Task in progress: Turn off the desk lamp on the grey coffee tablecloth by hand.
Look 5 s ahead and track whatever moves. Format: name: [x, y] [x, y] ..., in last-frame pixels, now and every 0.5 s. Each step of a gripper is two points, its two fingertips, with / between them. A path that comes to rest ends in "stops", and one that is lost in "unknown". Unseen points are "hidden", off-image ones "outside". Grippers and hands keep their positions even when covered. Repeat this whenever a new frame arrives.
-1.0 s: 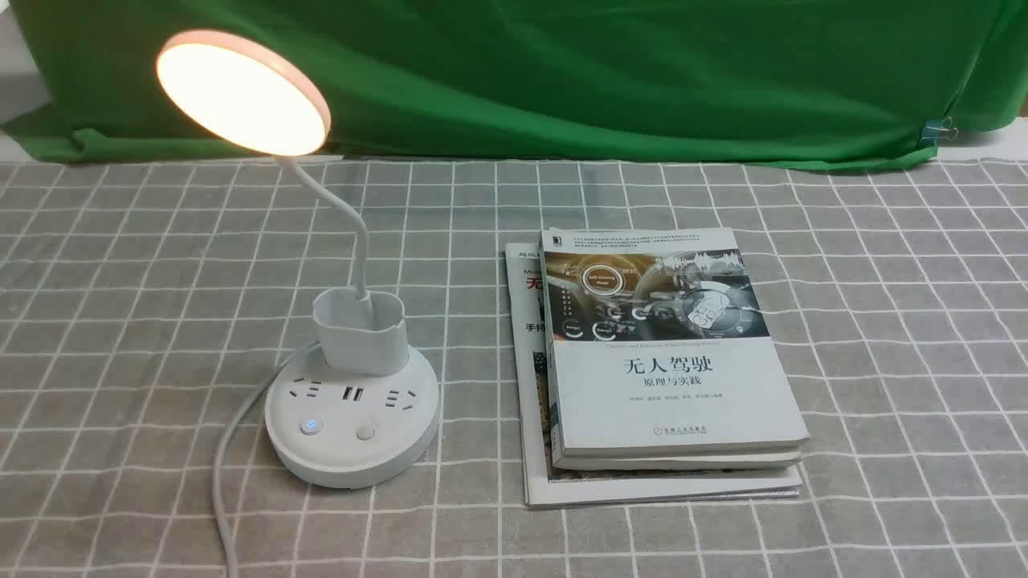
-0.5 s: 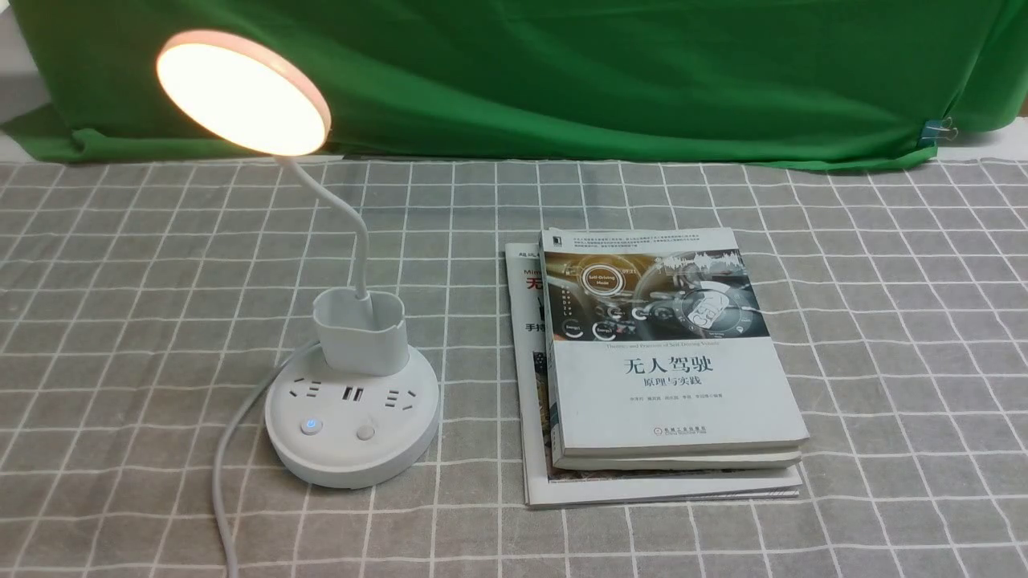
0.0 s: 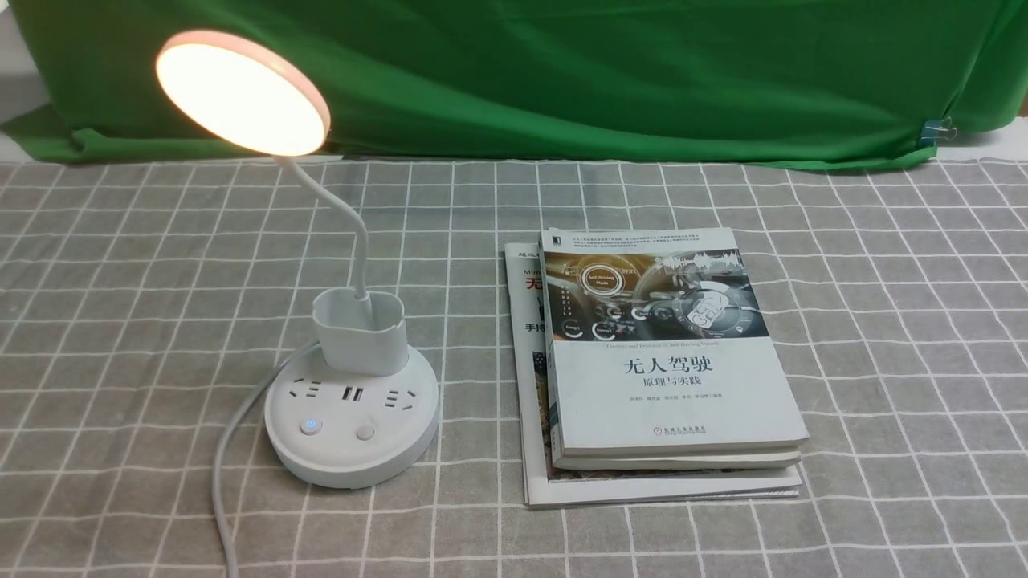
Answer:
robot's left gripper: outside [177, 415]/[178, 415] [387, 455]/[387, 455] [360, 426]/[361, 426] [370, 416]/[370, 417] [375, 432]/[375, 433] [380, 439]/[380, 439] [392, 425]/[392, 426] [380, 440]/[380, 440] [380, 440]/[380, 440] [378, 423]/[379, 423]

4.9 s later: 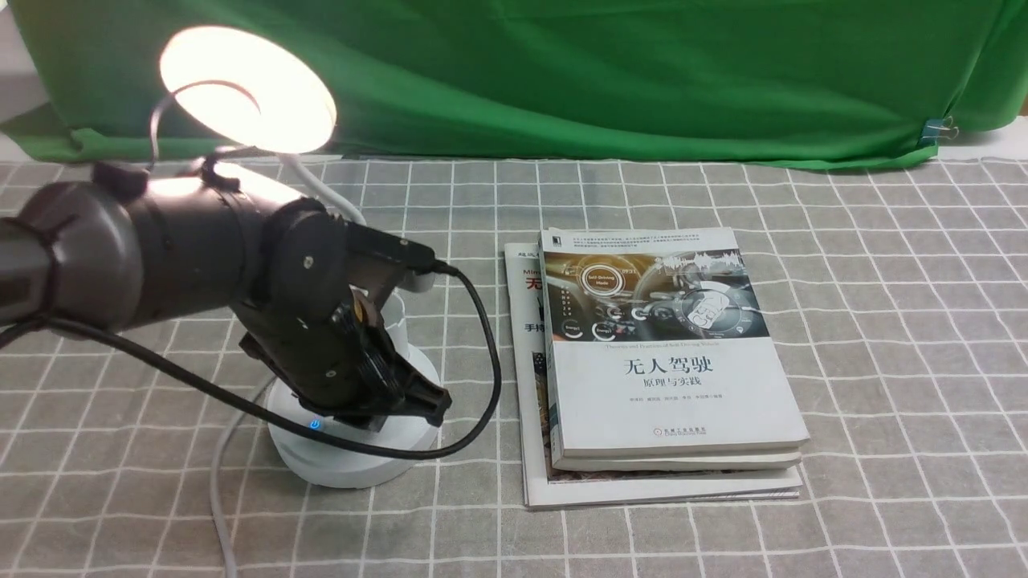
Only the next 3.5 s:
robot's left gripper: [380, 424]/[380, 424] [382, 435]/[382, 435] [373, 411]/[373, 411] [309, 498]/[310, 498] [236, 490]/[237, 491] [222, 462]/[223, 463] outside outside

